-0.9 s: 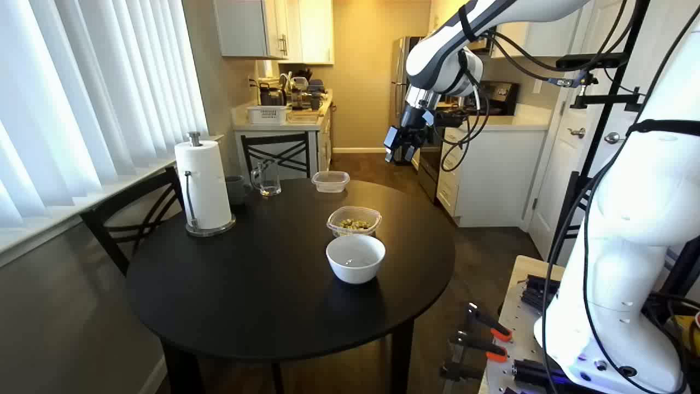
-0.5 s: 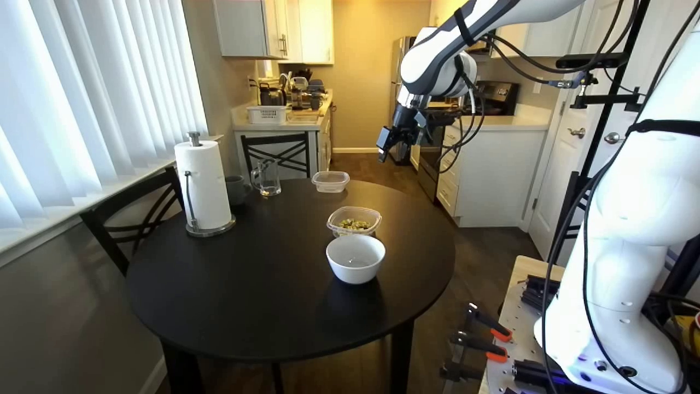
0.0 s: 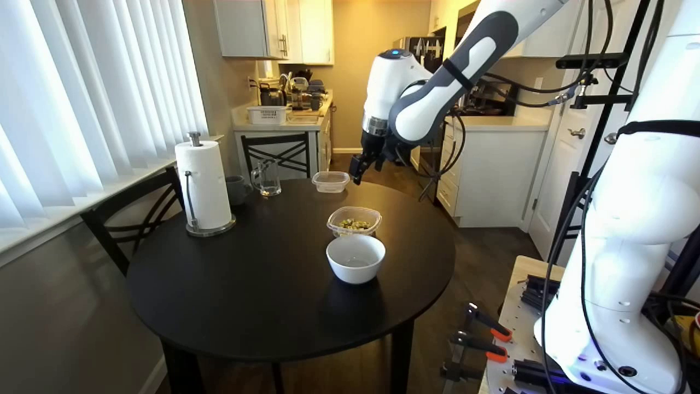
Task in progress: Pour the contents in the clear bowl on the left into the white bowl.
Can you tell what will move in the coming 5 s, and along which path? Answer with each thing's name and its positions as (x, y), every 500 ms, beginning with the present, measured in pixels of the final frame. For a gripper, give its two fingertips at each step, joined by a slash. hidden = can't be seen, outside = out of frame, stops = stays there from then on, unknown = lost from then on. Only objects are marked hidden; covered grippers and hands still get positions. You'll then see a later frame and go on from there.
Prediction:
robot gripper: (357, 184)/(378, 170) (347, 216)/(368, 198) (342, 223)/(363, 206) (338, 228)/(358, 211) (335, 232)/(354, 217) (335, 232)/(351, 221) (341, 231)/(348, 224) (344, 225)/(347, 221) (345, 212)/(348, 209) (340, 208)/(344, 206) (336, 205)/(341, 203)

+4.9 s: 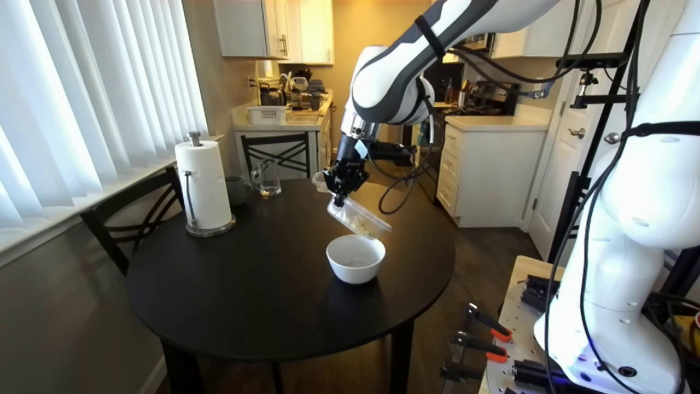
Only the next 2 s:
clear plastic bowl with food: (359, 219) (354, 223) (349, 226) (344, 230) (343, 227)

